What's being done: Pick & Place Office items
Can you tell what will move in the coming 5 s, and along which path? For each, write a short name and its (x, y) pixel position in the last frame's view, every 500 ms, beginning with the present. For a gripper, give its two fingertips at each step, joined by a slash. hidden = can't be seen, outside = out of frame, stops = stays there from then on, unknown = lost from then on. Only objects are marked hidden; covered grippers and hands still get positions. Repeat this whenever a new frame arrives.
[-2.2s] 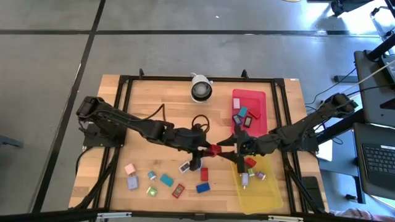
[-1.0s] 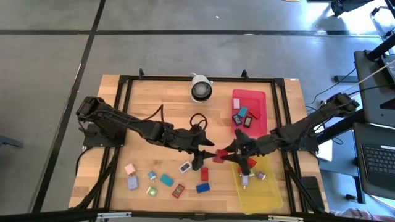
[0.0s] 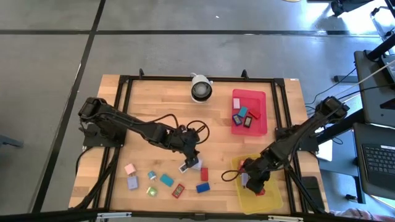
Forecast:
lavender charger plug: (197, 164) (197, 164) (196, 165) hidden hidden hidden hidden hidden hidden hidden (217, 137)
robot's left gripper: (196, 143)/(199, 153) (193, 147)/(198, 154) (191, 155)/(199, 160) (198, 161)/(205, 166) (198, 150)/(204, 157) (201, 141)/(205, 149) (200, 142)/(205, 152) (197, 143)/(203, 153) (198, 144)/(202, 150) (213, 140)/(216, 148) (217, 131)/(221, 140)
robot's right gripper: (255, 190)/(258, 185) (257, 194)/(262, 186) (260, 195)/(261, 186) (267, 193)/(264, 183) (272, 189)/(268, 178) (269, 187)/(266, 177) (266, 185)/(264, 175) (261, 182)/(260, 172) (255, 177)/(256, 167) (241, 159)/(242, 153) (225, 140)/(229, 135)

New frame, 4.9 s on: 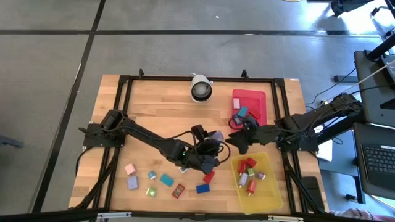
lavender charger plug: (217, 137) (221, 136) (223, 135) (226, 135) (235, 149) (244, 163) (250, 173) (248, 170) (248, 170) hidden hidden
robot's left gripper: (216, 131)/(220, 140) (222, 132)/(226, 141) (222, 132)/(226, 141) (222, 132)/(229, 144) (225, 144)/(231, 156) (225, 145)/(232, 155) (225, 146)/(232, 155) (224, 155)/(231, 165) (202, 163)/(208, 173) (187, 157)/(192, 168) (187, 160)/(191, 172)
robot's right gripper: (226, 141)/(229, 136) (219, 139)/(223, 134) (218, 138)/(220, 136) (221, 136)/(223, 133) (243, 159)/(244, 155) (256, 175)/(257, 171) (254, 179)/(255, 173) (251, 177)/(254, 171) (248, 180)/(254, 172) (228, 164)/(234, 156) (227, 160)/(232, 151)

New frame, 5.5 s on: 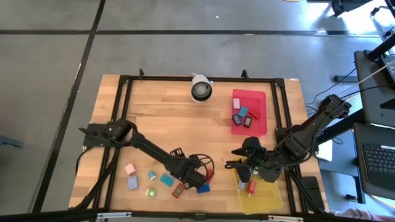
robot's left gripper: (183, 161)/(187, 172) (178, 163)/(183, 173) (180, 167)/(183, 173) (196, 158)/(199, 164) (214, 148)/(217, 155) (217, 143)/(219, 150) (217, 139)/(219, 148) (216, 140)/(220, 151) (215, 142)/(220, 153) (189, 159)/(193, 169) (164, 169)/(170, 178)
robot's right gripper: (227, 162)/(232, 152) (228, 165)/(232, 155) (228, 166)/(233, 155) (224, 158)/(230, 150) (219, 148)/(225, 142) (219, 147)/(224, 142) (221, 144)/(222, 142) (239, 122)/(241, 121) (252, 120)/(254, 119) (248, 124)/(251, 123) (246, 125)/(253, 123)

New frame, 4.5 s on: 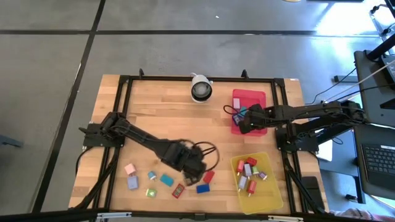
small teal box: (167, 180) hidden (167, 180) hidden hidden hidden (193, 143) (198, 142) (206, 140) (214, 138) (216, 136)
robot's left gripper: (189, 159)/(193, 169) (164, 169)/(170, 178) (167, 178)/(165, 188) (165, 174)/(161, 183) (168, 176)/(164, 184) (167, 176)/(165, 182) (183, 154)/(183, 161) (205, 137)/(207, 144) (210, 137)/(212, 144) (214, 135)/(217, 142) (214, 137)/(216, 144)
robot's right gripper: (248, 124)/(251, 123) (246, 125)/(253, 123) (244, 131)/(253, 127) (237, 134)/(245, 130) (236, 134)/(244, 130) (233, 133)/(240, 129) (218, 128)/(223, 127) (218, 136)/(221, 132) (216, 140)/(219, 136) (212, 142)/(215, 139) (213, 141)/(214, 140)

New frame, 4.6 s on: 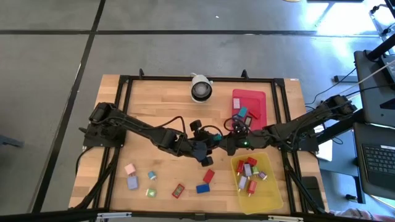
small teal box: (216, 138) (217, 135) (217, 133) (225, 127) (242, 115) (242, 117) (243, 119) stops
robot's left gripper: (215, 136)/(217, 143) (214, 136)/(216, 143) (213, 135)/(217, 146) (211, 133)/(216, 143) (209, 134)/(214, 144) (210, 138)/(214, 148) (210, 145)/(213, 155) (200, 152)/(204, 162) (169, 174)/(166, 185) (155, 177)/(149, 186) (154, 171)/(147, 180)
robot's right gripper: (212, 142)/(215, 139) (213, 141)/(214, 140) (213, 138)/(214, 137) (224, 130)/(225, 129) (248, 120)/(250, 119) (247, 122)/(250, 121) (243, 124)/(246, 123) (240, 124)/(248, 122) (239, 120)/(248, 118) (236, 122)/(242, 119) (236, 125)/(242, 121)

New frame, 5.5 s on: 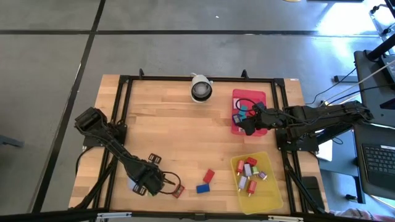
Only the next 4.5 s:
blue and white charger plug: hidden hidden (197, 150) (222, 144) (229, 139) (235, 138) (235, 139) (238, 134) (251, 161) hidden
robot's left gripper: (153, 172)/(150, 178) (168, 169)/(168, 175) (195, 147)/(198, 153) (221, 141)/(223, 148) (228, 138)/(230, 145) (234, 135)/(235, 142) (234, 136)/(236, 144) (233, 136)/(235, 151) (227, 136)/(231, 150) (226, 142)/(229, 156)
robot's right gripper: (236, 124)/(242, 121) (233, 124)/(238, 121) (227, 139)/(225, 128) (230, 151)/(226, 137) (232, 149)/(228, 134) (231, 145)/(228, 132) (231, 142)/(229, 135) (233, 138)/(232, 130) (246, 166)/(244, 162) (254, 182)/(256, 178)

